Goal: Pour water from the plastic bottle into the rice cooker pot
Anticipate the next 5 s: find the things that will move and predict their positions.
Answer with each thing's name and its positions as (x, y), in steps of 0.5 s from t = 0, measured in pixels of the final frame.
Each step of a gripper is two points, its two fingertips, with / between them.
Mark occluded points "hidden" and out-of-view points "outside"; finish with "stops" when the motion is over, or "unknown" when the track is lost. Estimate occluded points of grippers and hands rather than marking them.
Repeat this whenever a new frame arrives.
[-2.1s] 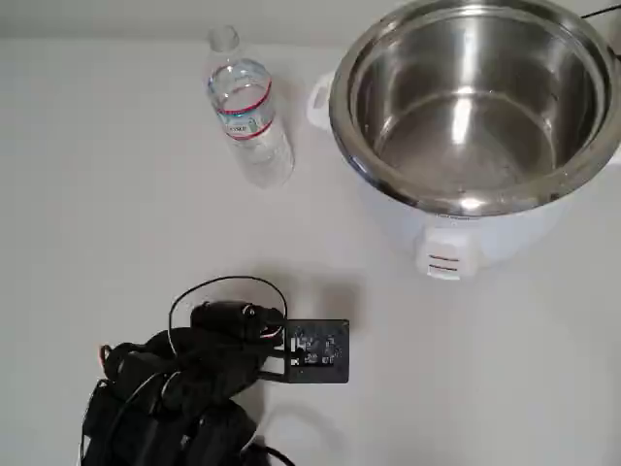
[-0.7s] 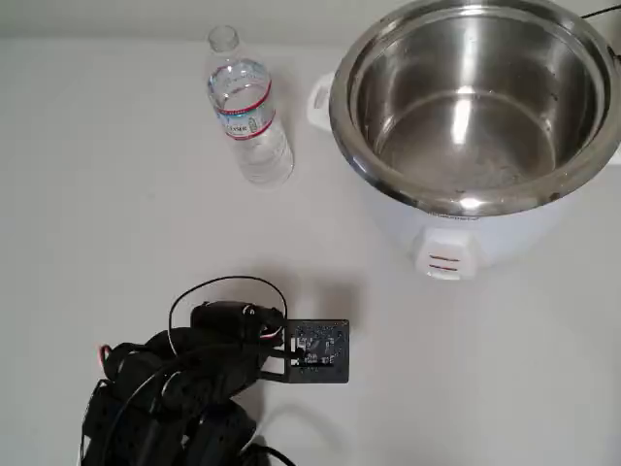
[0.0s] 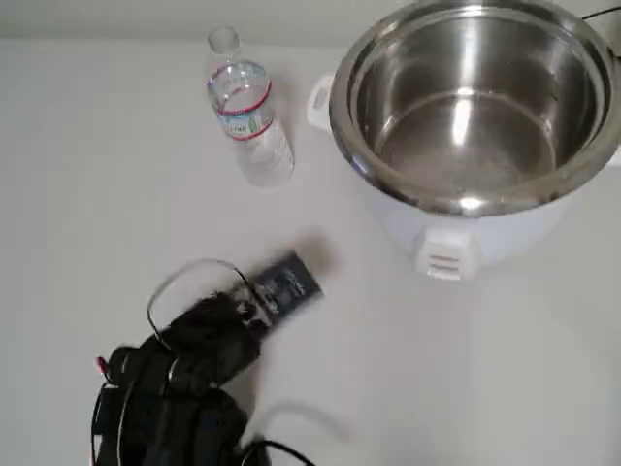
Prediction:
clear plastic water bottle: (248, 115) (248, 115) (248, 115) (244, 108) (248, 79) (255, 42) (310, 25) (359, 13) (382, 14) (391, 8) (398, 8)
gripper: (262, 323)/(260, 319) (234, 224)/(189, 216) (260, 149)/(201, 142) (281, 119)/(217, 115) (290, 105)/(270, 104) (275, 55)/(259, 54) outside outside outside outside outside

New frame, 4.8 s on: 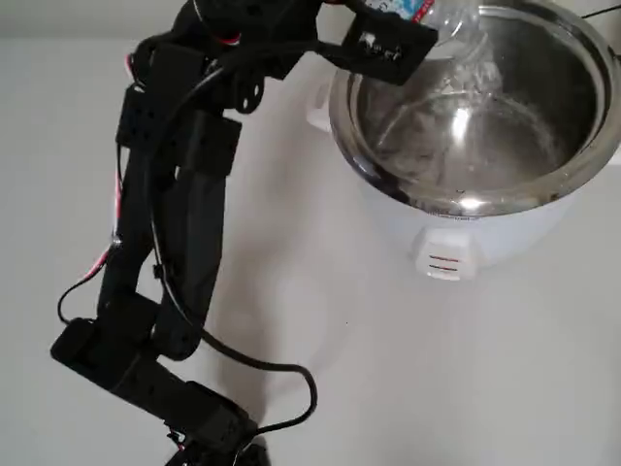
clear plastic water bottle: (395, 9) (402, 6) (400, 3) (396, 5) (403, 10) (409, 14) (405, 12) (374, 0) hidden (206, 90) (239, 108)
gripper: outside outside outside outside outside outside outside outside outside (215, 107)/(201, 106) (261, 129)/(246, 129)

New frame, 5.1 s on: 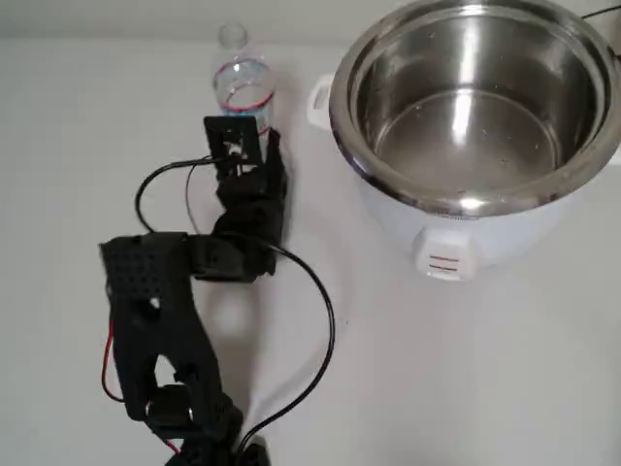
clear plastic water bottle: (247, 113) (278, 91) (335, 89) (350, 80) stops
gripper: (270, 125)/(249, 124) (305, 122)/(248, 119) (304, 122)/(242, 118) (274, 132)/(208, 126) (268, 133)/(202, 100) (263, 250)/(258, 228) (277, 326)/(277, 326) stops

